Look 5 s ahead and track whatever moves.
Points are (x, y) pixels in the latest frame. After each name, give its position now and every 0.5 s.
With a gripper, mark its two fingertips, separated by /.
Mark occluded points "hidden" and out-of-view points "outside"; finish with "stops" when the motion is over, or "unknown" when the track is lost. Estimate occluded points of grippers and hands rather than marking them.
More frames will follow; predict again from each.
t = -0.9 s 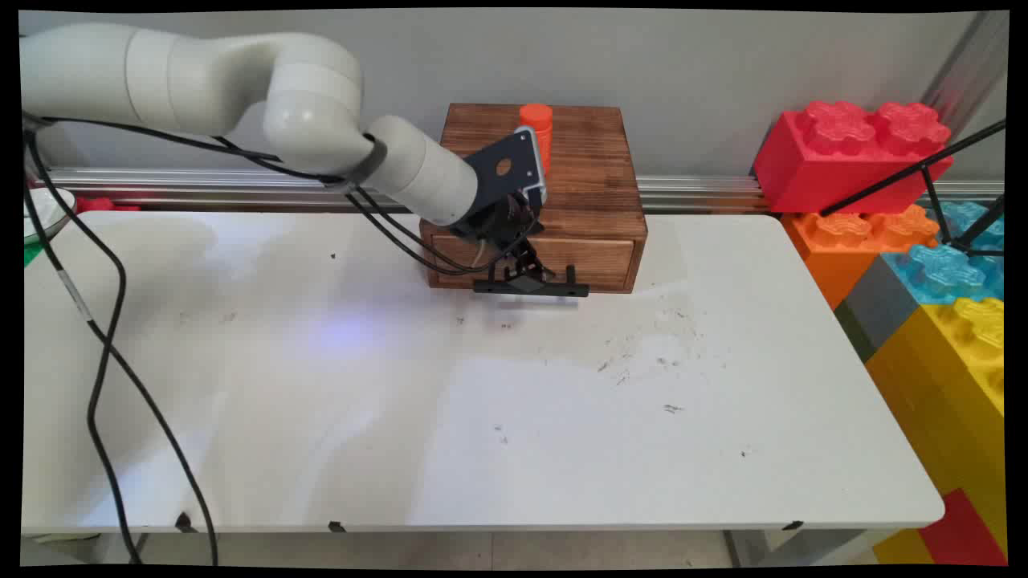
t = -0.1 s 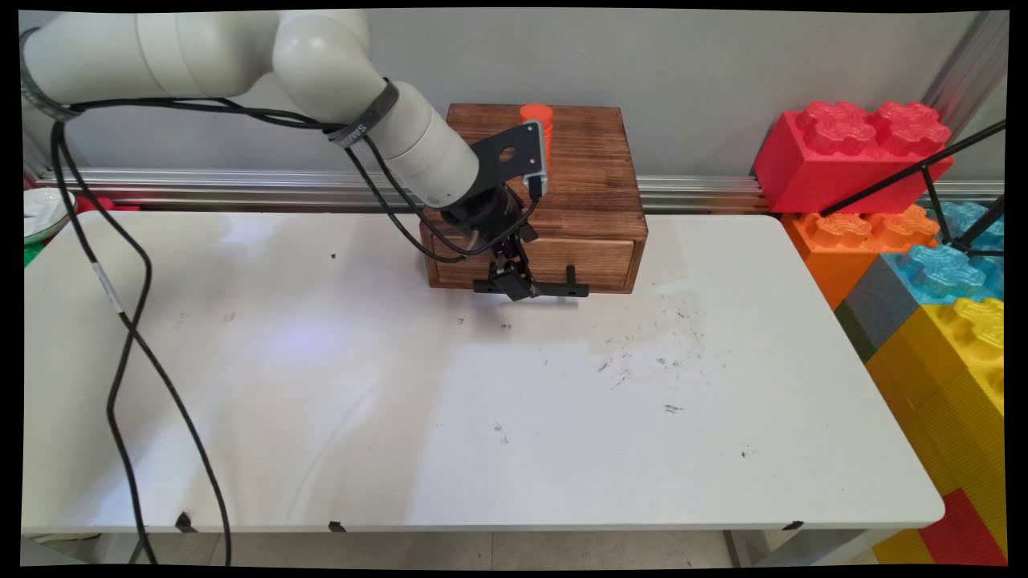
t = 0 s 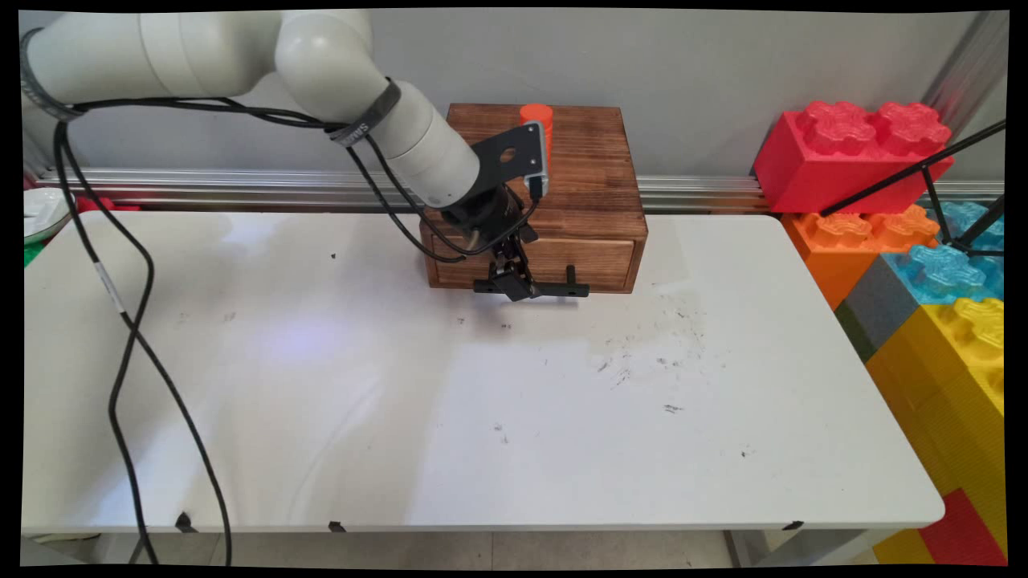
wooden drawer with black handle: (533, 218) (533, 218) (533, 218) (533, 218) (533, 218) (533, 220) (533, 228) (533, 239) (533, 254) (533, 269) (533, 283)
orange and brown snack packet: hidden hidden hidden hidden hidden hidden hidden hidden (535, 262) (535, 276) (535, 290)
black robot gripper: (522, 310)/(525, 268) (522, 311)/(524, 270) (520, 323)/(520, 276) (525, 330)/(522, 282) (530, 335)/(525, 286) (533, 342)/(528, 290) (530, 354)/(527, 299) (532, 374)/(527, 316) (533, 400)/(528, 337) (529, 424)/(526, 358) (526, 448)/(523, 380)

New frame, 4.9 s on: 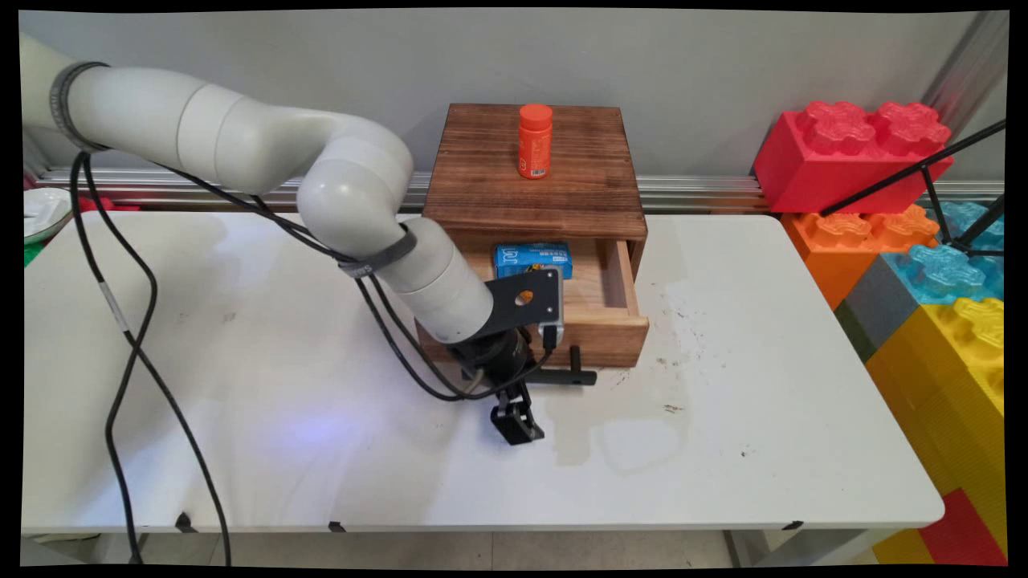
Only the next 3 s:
wooden drawer with black handle: (533, 279) (533, 294) (533, 308) (533, 317) (533, 326) (533, 334) (533, 339)
blue box: (532, 263) (532, 277) (532, 291) (532, 300) (532, 308) (532, 315) (532, 320)
orange and brown snack packet: (535, 286) (536, 300) (537, 315) (537, 325) (537, 334) (537, 342) (537, 347)
black robot gripper: (527, 442)/(524, 374) (522, 467)/(520, 395) (517, 493)/(517, 416) (515, 512)/(515, 430) (514, 529)/(514, 443) (513, 543)/(513, 454) (512, 551)/(512, 461)

